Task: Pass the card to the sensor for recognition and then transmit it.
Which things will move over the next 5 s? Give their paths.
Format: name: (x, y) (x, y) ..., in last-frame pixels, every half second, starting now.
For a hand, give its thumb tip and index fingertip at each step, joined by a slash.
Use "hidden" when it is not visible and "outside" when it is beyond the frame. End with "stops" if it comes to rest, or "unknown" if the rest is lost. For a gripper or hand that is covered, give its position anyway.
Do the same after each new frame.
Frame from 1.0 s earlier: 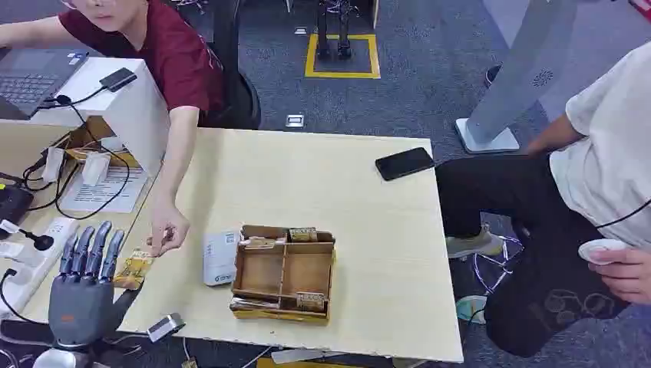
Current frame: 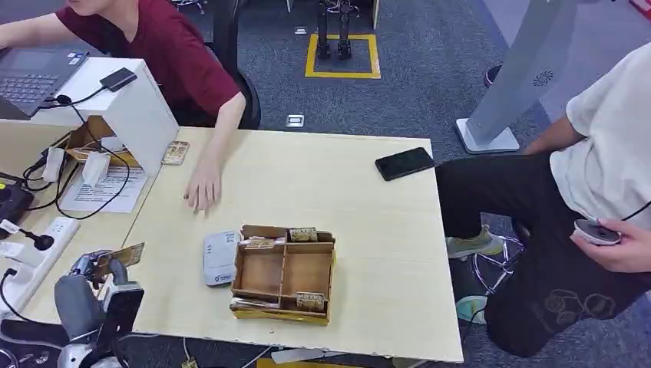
gold printed card: (120, 258) (194, 254) (205, 255) (204, 258) (194, 241) (168, 198) (154, 178) (149, 182) (169, 172) (173, 154) (174, 154)
round handheld controller: (597, 233) (550, 229) (530, 246) (540, 246) (551, 228) (533, 212) (521, 214) (539, 219) (625, 196) (645, 190) hidden
robot hand: (115, 260)/(110, 252) (187, 254)/(179, 245) (198, 255)/(190, 247) (199, 255)/(189, 249) (189, 240)/(178, 233) (162, 200)/(151, 193) (152, 183)/(146, 175) (147, 184)/(143, 172) (163, 206)/(104, 168) (205, 263)/(165, 200) (221, 313)/(212, 253)
human hand on the left: (185, 197)/(190, 208) (191, 210)/(223, 218) (199, 240)/(240, 234) (201, 240)/(241, 234) (201, 240)/(241, 235) (199, 239)/(241, 238) (168, 191)/(186, 200) (159, 169)/(158, 182) (179, 167)/(171, 177) (177, 151)/(172, 160) (178, 152)/(174, 162)
human hand on the right: (599, 222)/(572, 237) (550, 218)/(528, 234) (529, 235)/(512, 253) (540, 236)/(520, 253) (556, 219)/(527, 232) (542, 207)/(512, 213) (529, 206)/(503, 216) (537, 206)/(519, 221) (638, 191)/(602, 186) (644, 182)/(619, 177) (633, 184)/(604, 180)

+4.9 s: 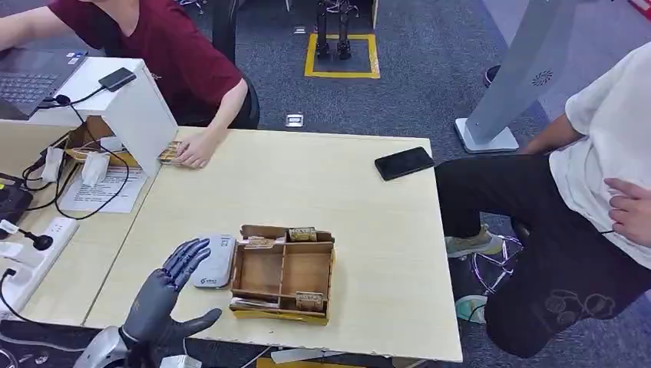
divided cardboard box: (284, 274) (284, 274) (284, 274) (284, 274) (284, 274) (284, 274) (279, 283) (276, 288) stops
gold printed card: (253, 302) (253, 302) (253, 302) (253, 302) (253, 302) (253, 302) (247, 305) (239, 302) (208, 271) (186, 236) (168, 201)
round handheld controller: hidden hidden hidden hidden hidden hidden hidden hidden (638, 161) (617, 175) (591, 193)
robot hand: (220, 311)/(209, 250) (225, 321)/(226, 263) (236, 331)/(245, 275) (248, 337)/(259, 282) (251, 331)/(263, 279) (253, 323)/(261, 272) (248, 311)/(256, 299) (238, 298)/(246, 293) (199, 259)/(213, 255) (177, 226)/(188, 218) (160, 196)/(166, 183)
human hand on the left: (178, 151)/(175, 162) (176, 153)/(172, 164) (175, 153)/(170, 166) (176, 153)/(171, 166) (177, 153)/(171, 166) (177, 153)/(171, 167) (177, 153)/(173, 166) (178, 153)/(173, 162) (171, 152)/(167, 161) (170, 165)/(170, 177) (171, 182)/(175, 198)
human hand on the right: (636, 185)/(605, 181) (622, 177)/(598, 174) (611, 173)/(591, 170) (601, 175)/(579, 172) (590, 179)/(569, 176) (595, 183)/(573, 181) (599, 186)/(577, 183) (640, 177)/(631, 189) (644, 159)/(621, 166) (624, 170)/(596, 176) (600, 190)/(571, 196)

